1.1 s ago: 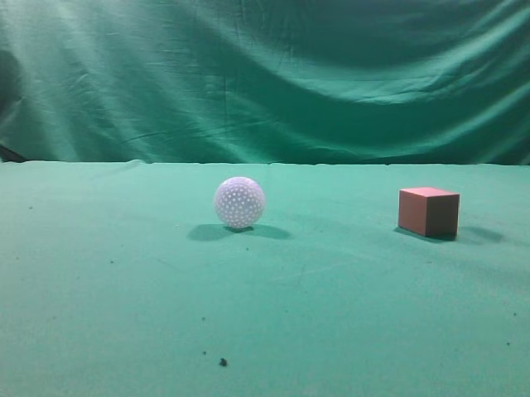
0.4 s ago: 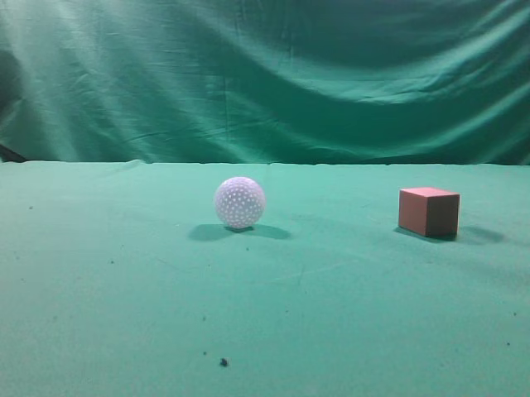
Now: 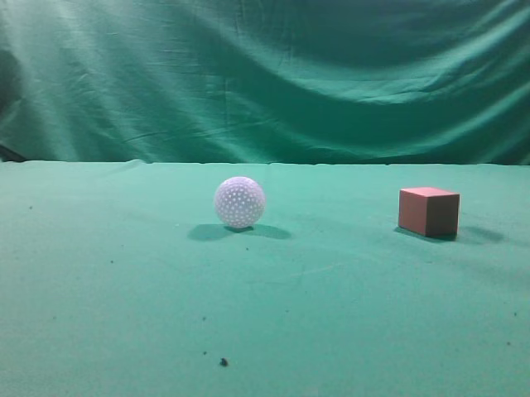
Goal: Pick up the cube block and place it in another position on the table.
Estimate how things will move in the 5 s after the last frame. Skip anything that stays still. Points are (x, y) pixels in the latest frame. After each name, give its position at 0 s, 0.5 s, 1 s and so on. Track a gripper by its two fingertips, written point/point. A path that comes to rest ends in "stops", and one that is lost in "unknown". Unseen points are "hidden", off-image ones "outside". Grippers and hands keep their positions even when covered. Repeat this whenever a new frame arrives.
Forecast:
reddish cube block: (429, 212) (429, 212) (429, 212) (429, 212) (429, 212) (429, 212) (426, 163) (436, 129) (435, 148) (431, 178) (430, 184)
black robot gripper: outside outside outside outside (388, 162)/(483, 156) (386, 206)/(468, 197) (405, 168)/(452, 160) (423, 134)/(456, 129) (423, 125)/(459, 121) (419, 120)/(460, 117) (431, 0)/(474, 11)

